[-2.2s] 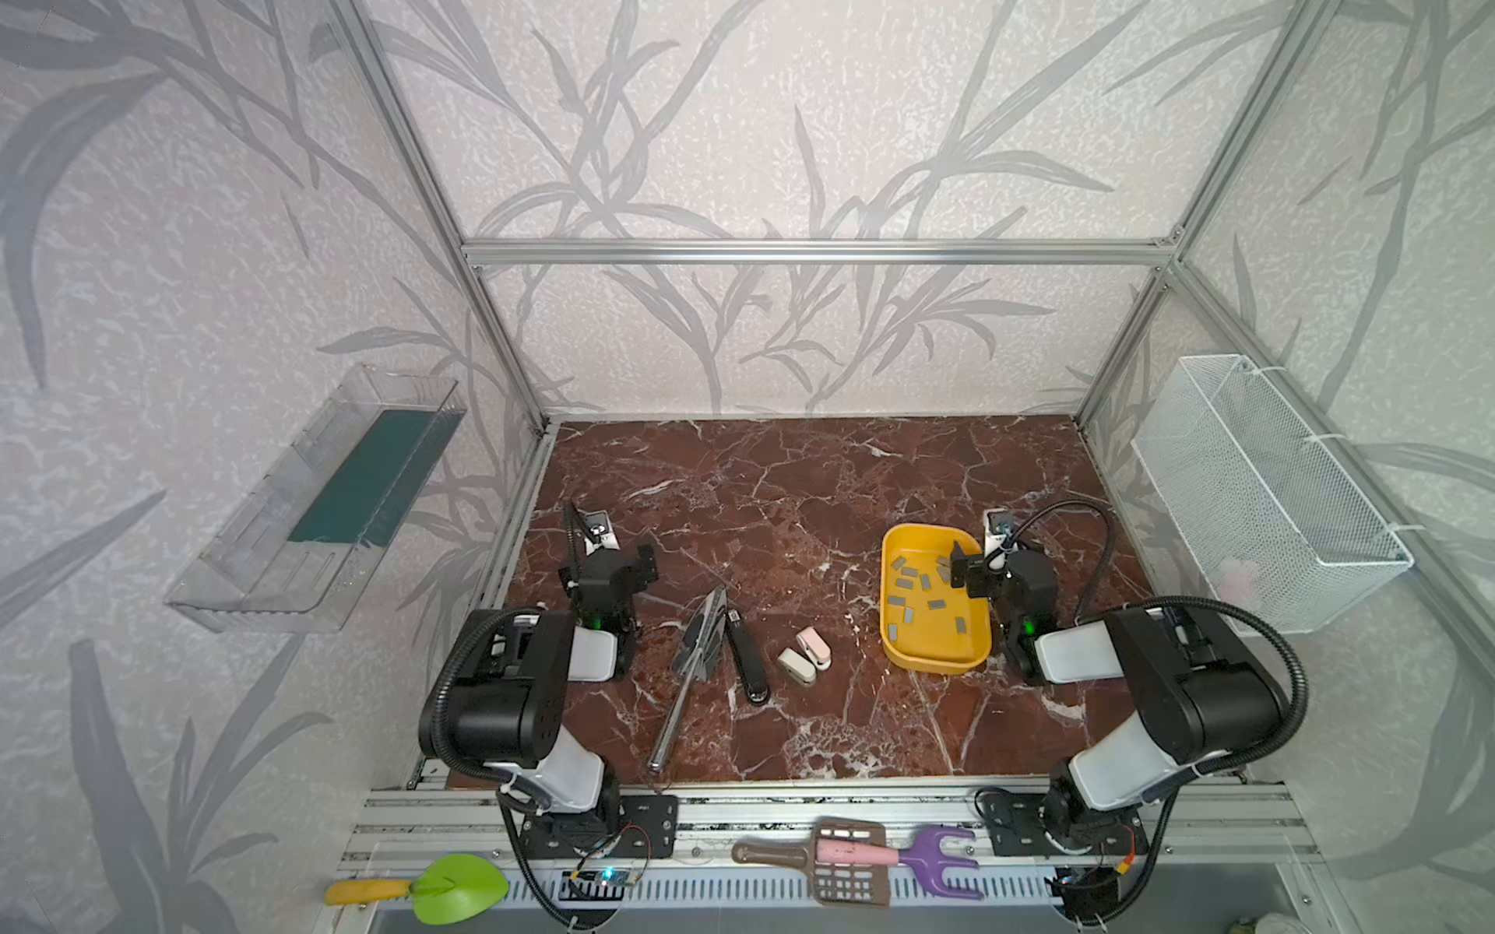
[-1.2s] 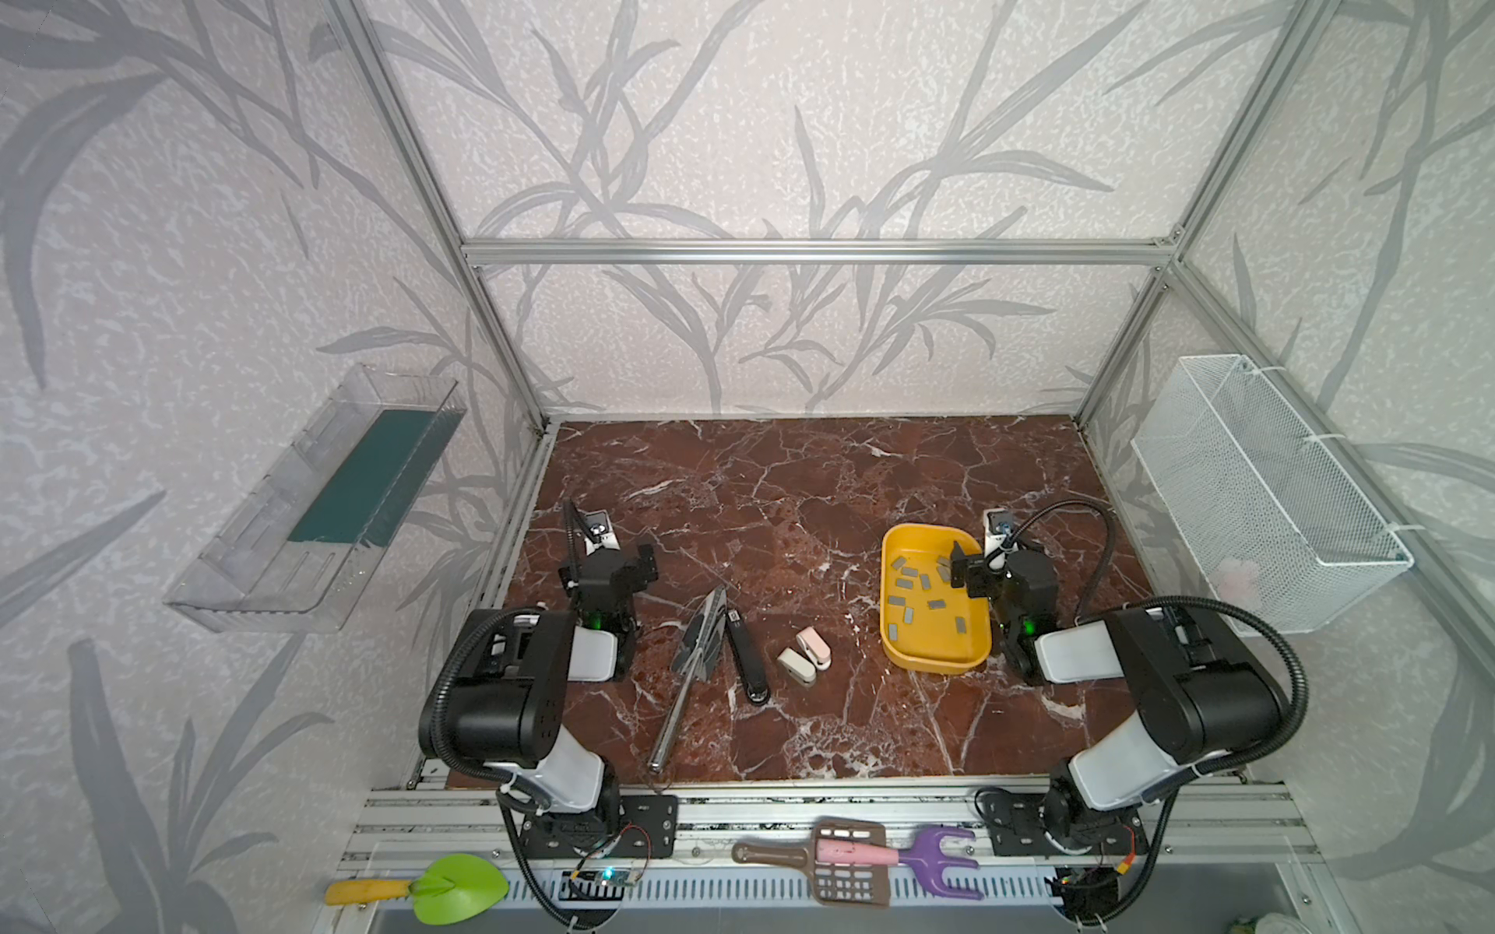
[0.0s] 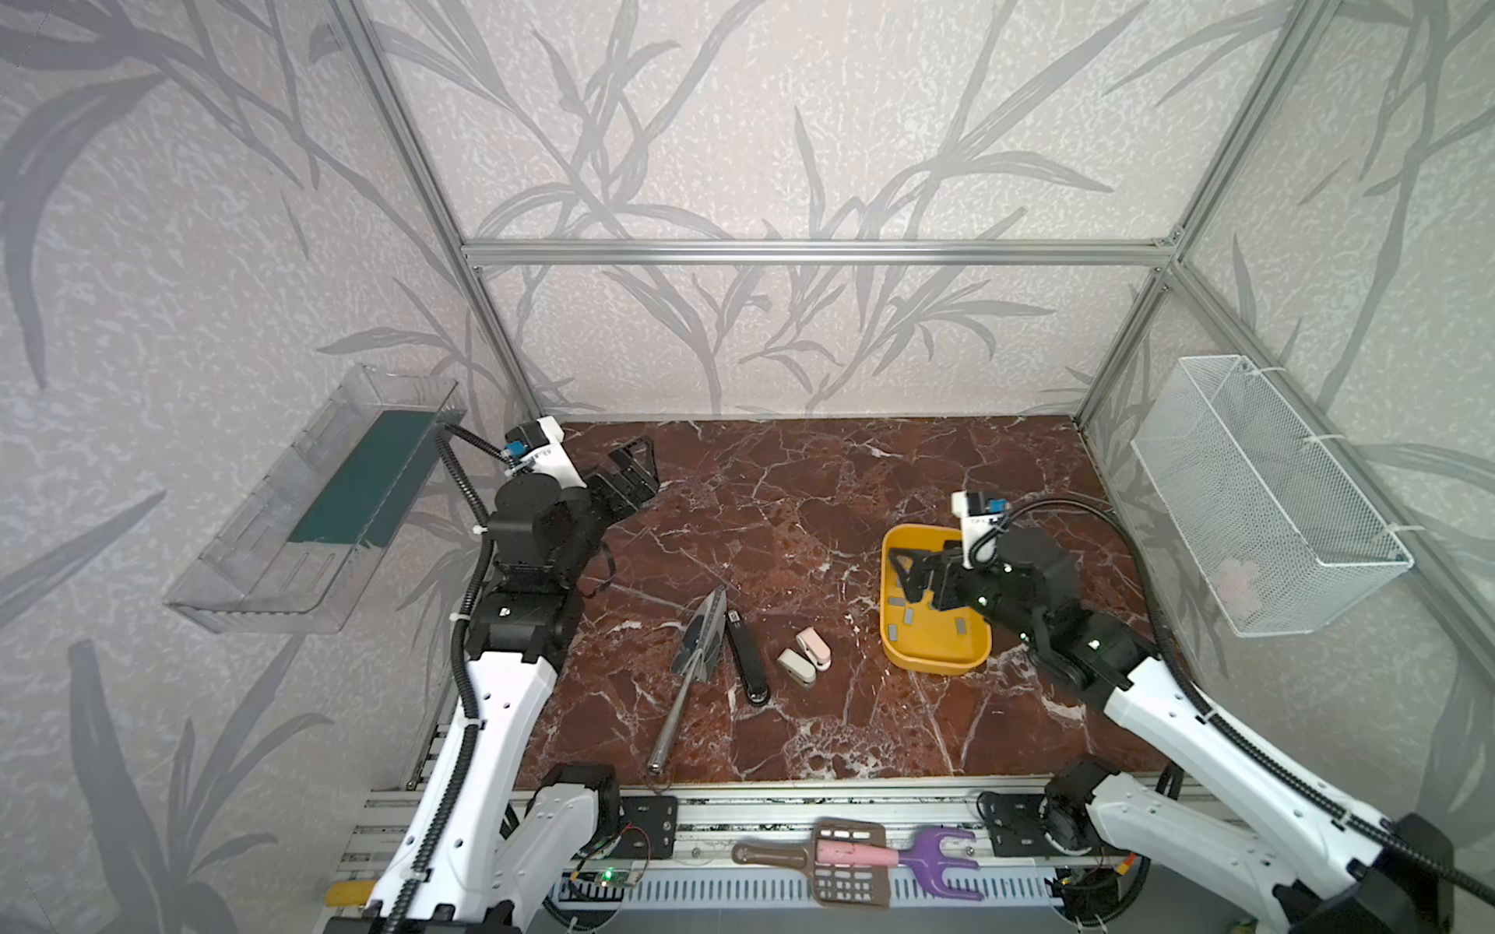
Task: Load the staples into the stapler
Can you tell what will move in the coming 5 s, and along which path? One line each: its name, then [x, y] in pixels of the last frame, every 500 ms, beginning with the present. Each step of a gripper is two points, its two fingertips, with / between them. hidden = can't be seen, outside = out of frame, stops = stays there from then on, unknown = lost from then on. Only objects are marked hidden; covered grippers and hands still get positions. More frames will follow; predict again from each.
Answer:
left gripper: [614, 453]/[645, 439] [614, 397]/[668, 399] [757, 537]/[778, 551] [755, 591]/[762, 623] [771, 609]/[762, 647] [784, 607]/[767, 647] [809, 606]/[783, 645] [830, 623]/[795, 653] [835, 635]/[800, 657] stops
right gripper: [890, 556]/[911, 591] [848, 581]/[857, 626] [855, 588]/[869, 635] [857, 596]/[879, 641] [856, 602]/[879, 647] [858, 607]/[875, 654] [905, 562]/[918, 606] [933, 540]/[944, 582] stops

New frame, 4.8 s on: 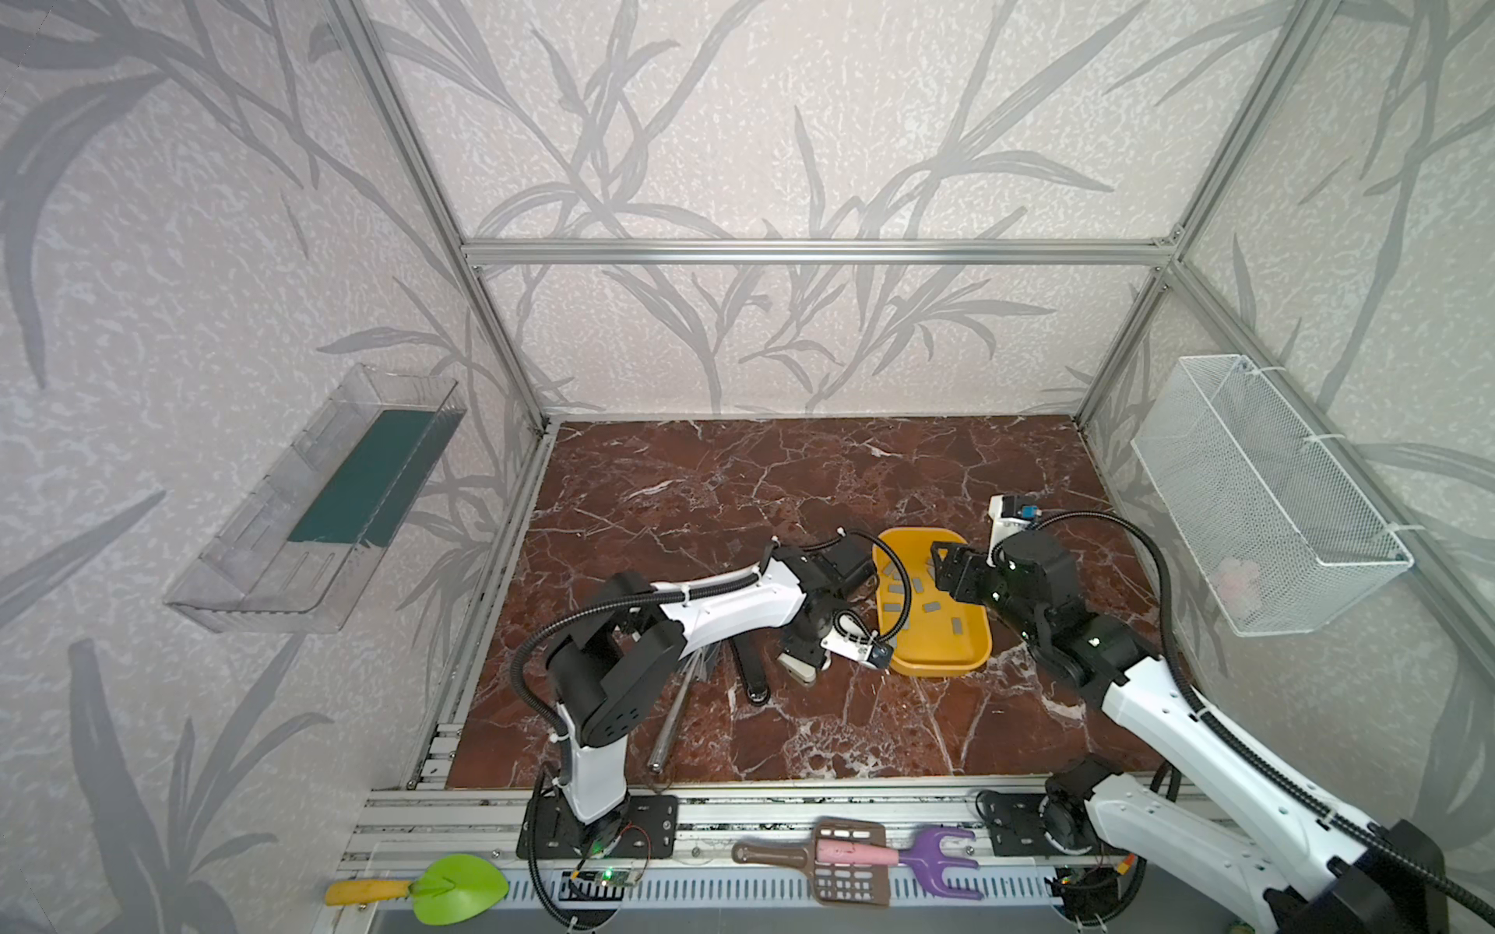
pink mini stapler: [813, 647] [813, 647] hidden hidden hidden [813, 574] [814, 574] [816, 573] [817, 571] [821, 565] [825, 560]
left gripper: [832, 637]/[804, 656] [829, 640]/[804, 656] [825, 642]/[806, 656] [812, 600]/[800, 616] [804, 581]/[799, 600] [805, 582]/[803, 601] [805, 583]/[802, 601] [806, 578]/[805, 597] [808, 571]/[807, 589] [815, 559]/[816, 577] [825, 550]/[827, 566]
right gripper: [934, 544]/[946, 586] [934, 544]/[946, 586] [934, 544]/[946, 586] [936, 544]/[948, 586] [913, 546]/[932, 591] [863, 566]/[881, 606] [847, 570]/[864, 605] [841, 566]/[858, 601] [836, 564]/[854, 597] [843, 564]/[860, 598] [861, 564]/[869, 601]

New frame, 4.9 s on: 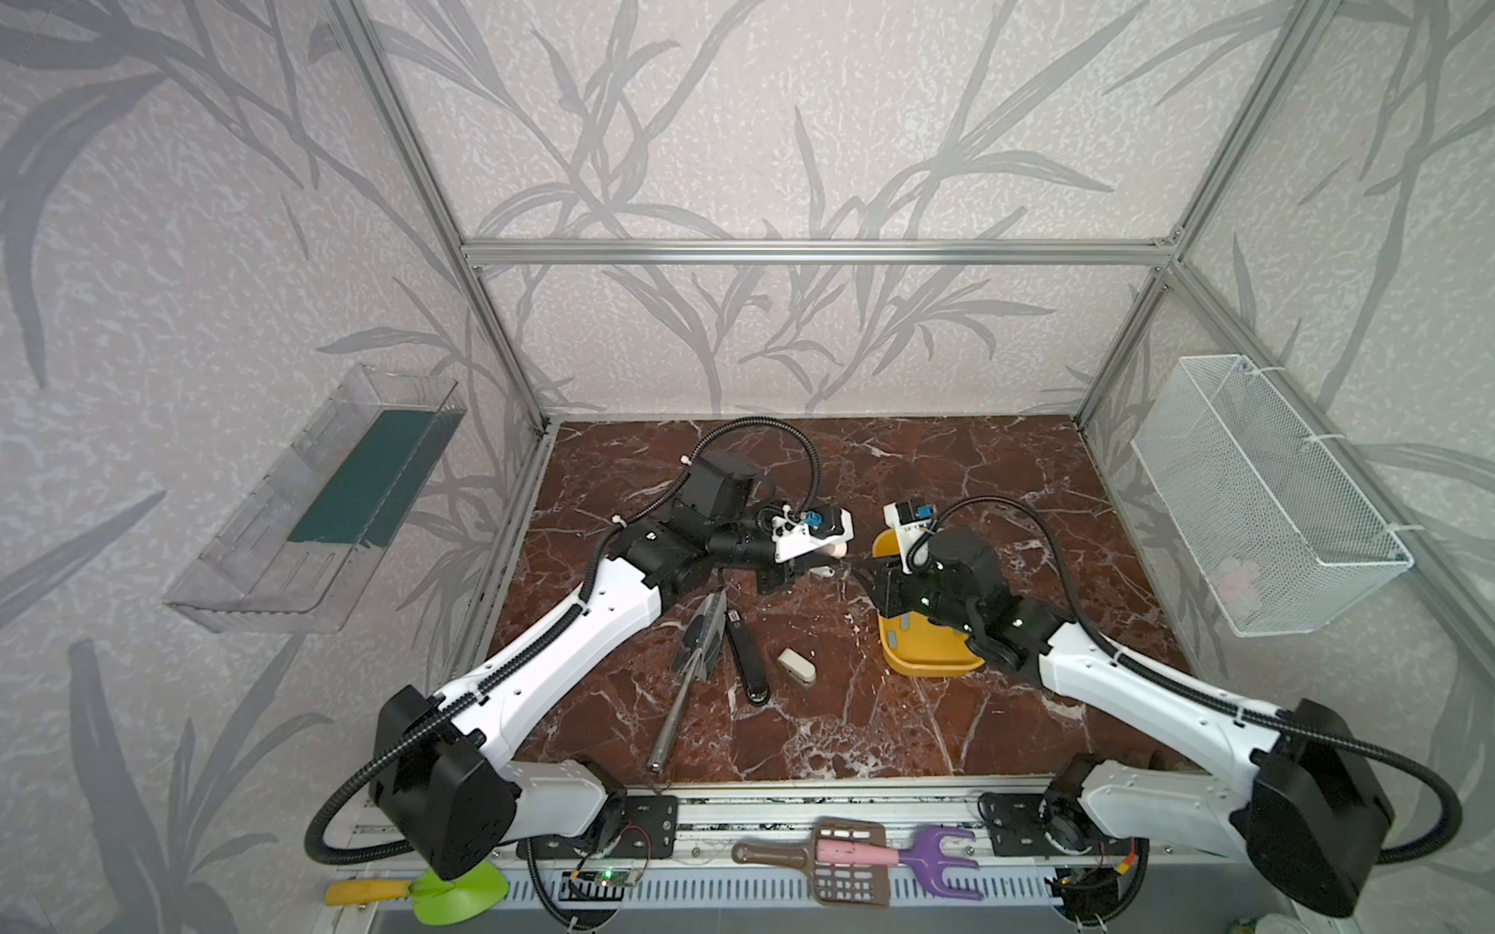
pink mini stapler: [825, 558] [826, 568] [831, 575] [835, 580] [838, 586] [840, 592] [835, 583] [828, 571] [821, 558] [824, 576] [830, 597]
left gripper: [825, 549]/[827, 565] [825, 554]/[829, 570] [827, 559]/[832, 575] [831, 565]/[834, 582] [833, 574]/[834, 591] [836, 582]/[834, 601] [822, 565]/[822, 587] [804, 542]/[807, 567] [786, 518]/[792, 548] stops
right gripper: [855, 565]/[869, 602] [887, 562]/[869, 596] [871, 574]/[848, 618] [849, 586]/[832, 631] [842, 589]/[829, 624] [835, 592]/[825, 618] [830, 588]/[821, 610] [825, 582]/[816, 601] [821, 576]/[812, 592] [822, 586]/[809, 599] [827, 597]/[810, 607]

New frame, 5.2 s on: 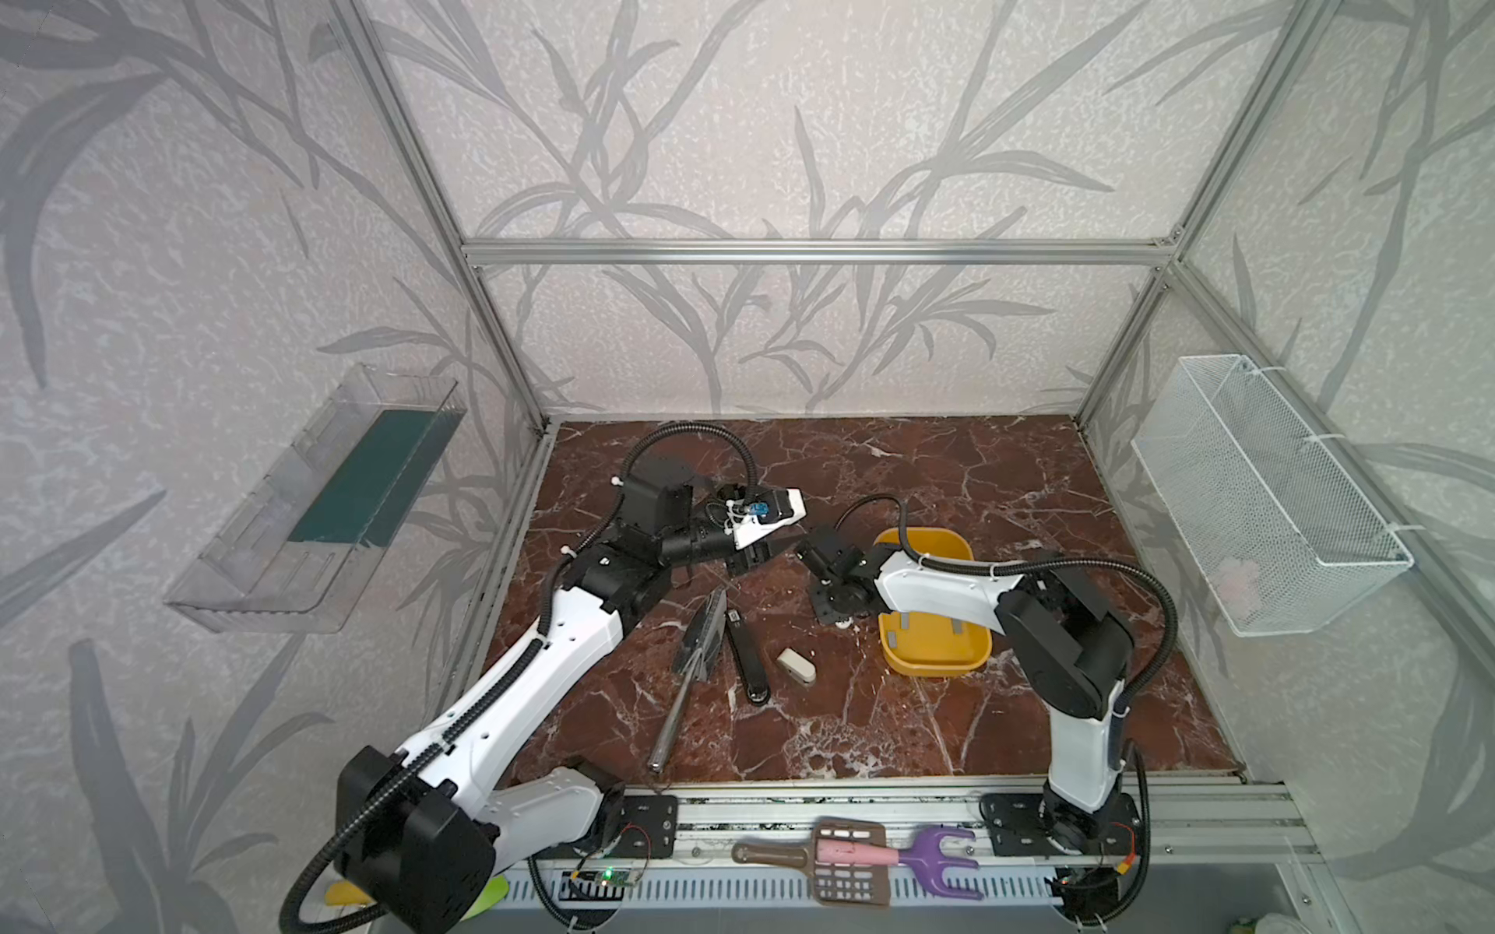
left gripper: [782, 516]/[790, 549] [780, 533]/[784, 566] [773, 563]/[771, 598] [777, 602]/[766, 636] [809, 656]/[783, 686] [813, 654]/[785, 680] [811, 655]/[786, 678] [808, 659]/[789, 676] [805, 637]/[791, 653] [803, 602]/[792, 623] [797, 598]/[787, 619]
right gripper: [836, 595]/[818, 607] [843, 589]/[823, 608] [847, 579]/[840, 609] [856, 571]/[860, 609] [878, 567]/[885, 609] [880, 567]/[887, 609] [881, 567]/[888, 609] [882, 567]/[889, 609] [889, 564]/[897, 607] [896, 558]/[904, 605] [875, 561]/[863, 603]

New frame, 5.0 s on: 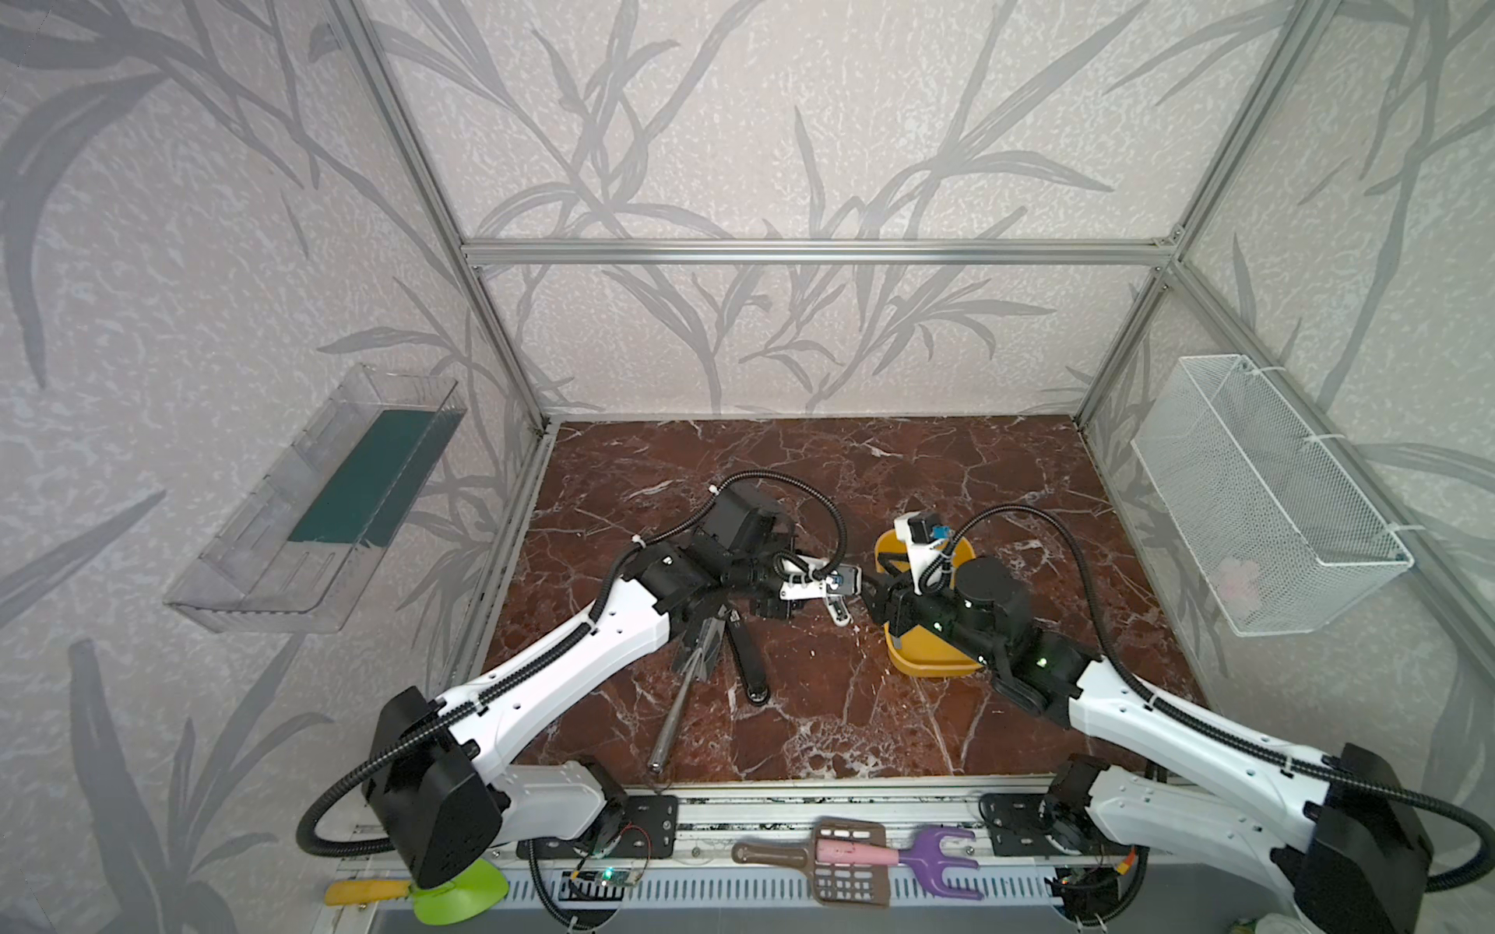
left gripper: [797, 598]/[787, 619] [797, 598]/[787, 619] [797, 598]/[787, 619] [797, 598]/[787, 619] [805, 595]/[797, 615] [829, 577]/[828, 595] [824, 560]/[824, 578] [824, 556]/[824, 575] [829, 581]/[826, 600] [827, 601]/[821, 619] [825, 607]/[818, 623]
right gripper: [876, 560]/[864, 602] [861, 563]/[854, 607] [857, 566]/[852, 608] [857, 567]/[857, 609] [857, 570]/[856, 611] [854, 575]/[852, 612] [866, 571]/[856, 603] [881, 567]/[844, 601] [860, 588]/[829, 623] [841, 606]/[818, 638] [833, 615]/[817, 637]

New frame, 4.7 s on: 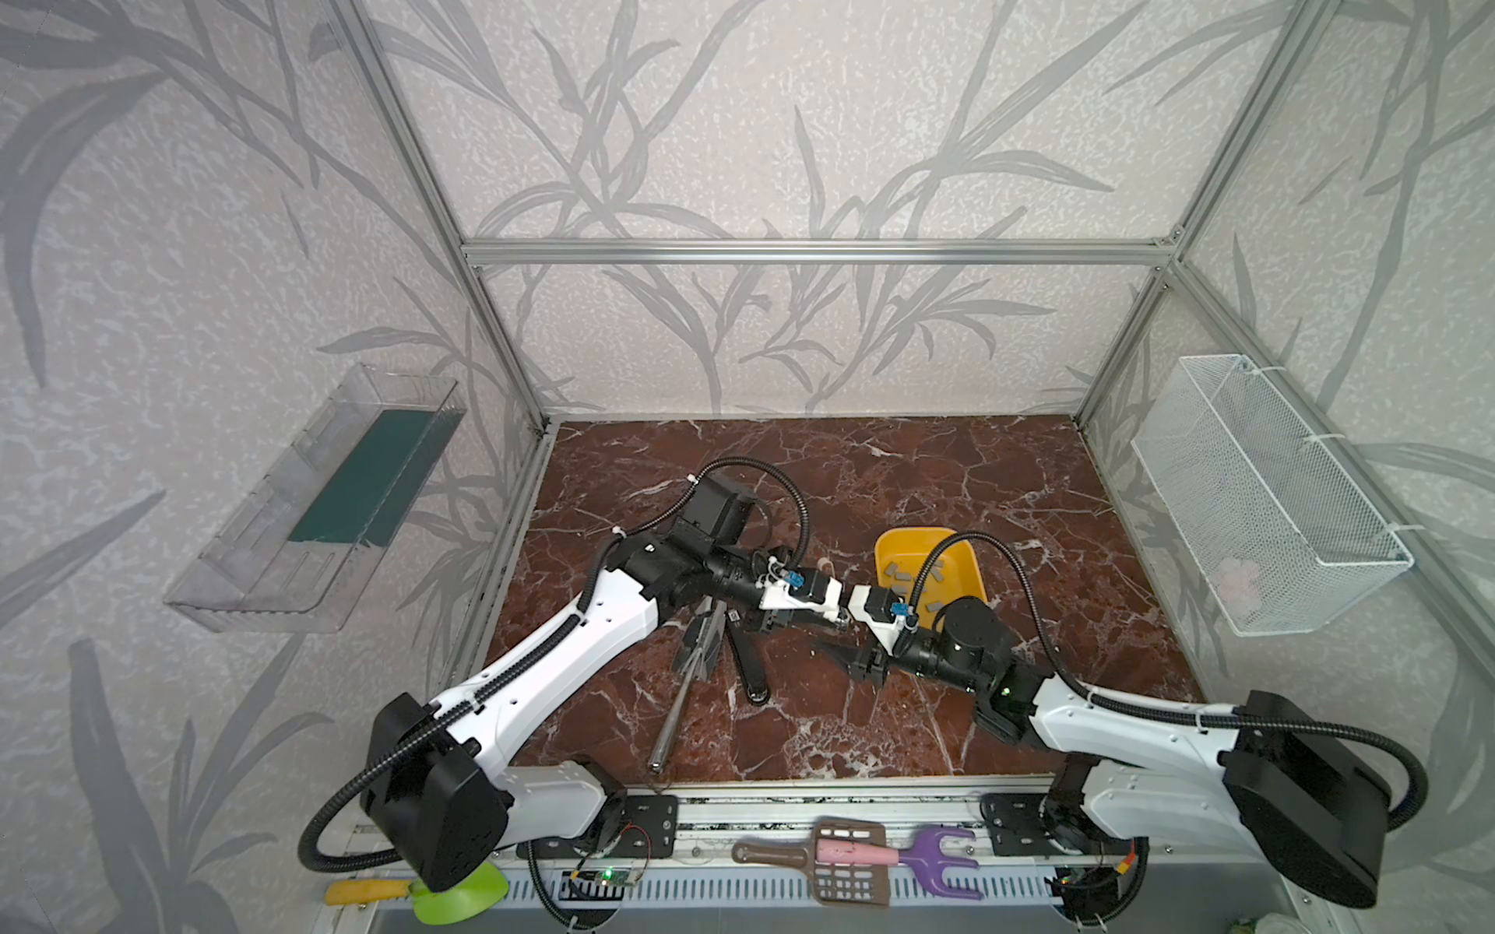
beige mini stapler: hidden hidden [827, 595] [823, 573] [810, 571] [808, 597] [815, 626] stops
left gripper: [825, 607]/[818, 623] [825, 607]/[818, 623] [816, 592]/[813, 612] [782, 538]/[788, 562] [762, 504]/[773, 530] [762, 502]/[773, 528] [762, 502]/[773, 528] [762, 507]/[773, 532] [787, 563]/[780, 593] [777, 615]/[752, 641] [766, 668]/[724, 689]
right gripper: [834, 612]/[813, 642] [832, 616]/[820, 633] [832, 605]/[820, 621] [826, 579]/[814, 595] [815, 578]/[804, 594] [815, 600]/[801, 614] [822, 623]/[804, 633] [827, 619]/[801, 633] [846, 591]/[850, 630] [861, 583]/[867, 623] [876, 574]/[883, 616]

